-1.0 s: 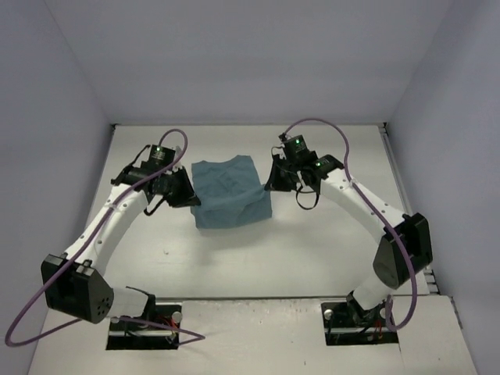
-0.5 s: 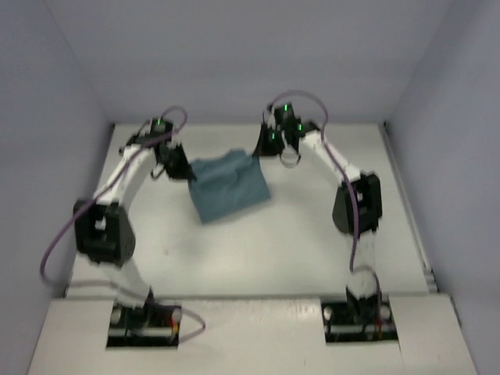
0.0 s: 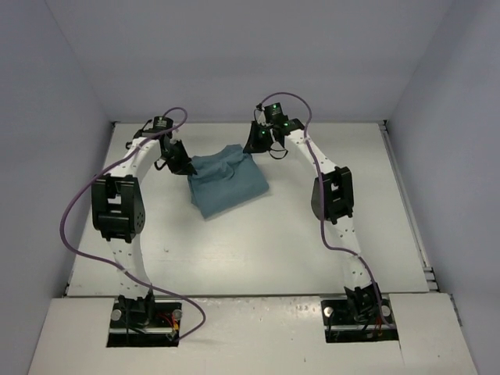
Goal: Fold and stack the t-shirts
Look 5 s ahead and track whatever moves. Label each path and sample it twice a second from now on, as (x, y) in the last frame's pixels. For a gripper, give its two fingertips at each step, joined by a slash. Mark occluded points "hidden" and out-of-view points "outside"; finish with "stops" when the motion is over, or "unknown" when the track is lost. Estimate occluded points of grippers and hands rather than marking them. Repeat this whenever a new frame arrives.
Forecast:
blue t-shirt: (227, 180) (223, 171) (222, 171) (223, 175) (233, 205) (238, 222) (238, 222) (239, 218) (252, 210) stops
robot's left gripper: (194, 175)/(196, 174) (189, 162)/(192, 160) (169, 151)/(181, 144) (207, 179)/(220, 176) (213, 206)/(226, 204) (200, 189)/(215, 188) (208, 209)/(212, 209) (215, 201)/(218, 201) (200, 167)/(206, 166) (229, 191)/(235, 190) (227, 193)/(232, 192)
robot's right gripper: (244, 153)/(245, 153) (233, 134)/(239, 136) (239, 144)/(251, 143) (238, 177)/(248, 174) (249, 207)/(259, 205) (255, 200)/(266, 198) (245, 209)/(248, 208) (258, 207)/(260, 208) (271, 185)/(274, 186) (259, 182)/(262, 182) (267, 190)/(269, 191)

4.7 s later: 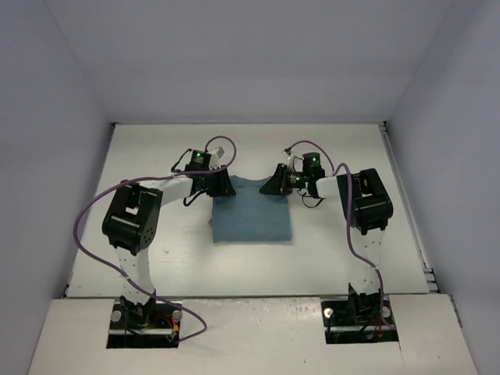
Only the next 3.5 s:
robot's left gripper: (230, 193)/(235, 192) (222, 191)/(228, 190) (220, 202)/(227, 201) (220, 229)/(224, 227) (212, 231)/(216, 229) (179, 183)/(196, 181) (116, 184)/(144, 181) (105, 198)/(139, 192)
robot's right gripper: (261, 191)/(263, 191) (270, 187)/(273, 189) (266, 193)/(269, 193) (268, 234)/(270, 234) (270, 231)/(272, 232) (292, 164)/(306, 162) (352, 161)/(389, 163) (360, 165)/(400, 167)

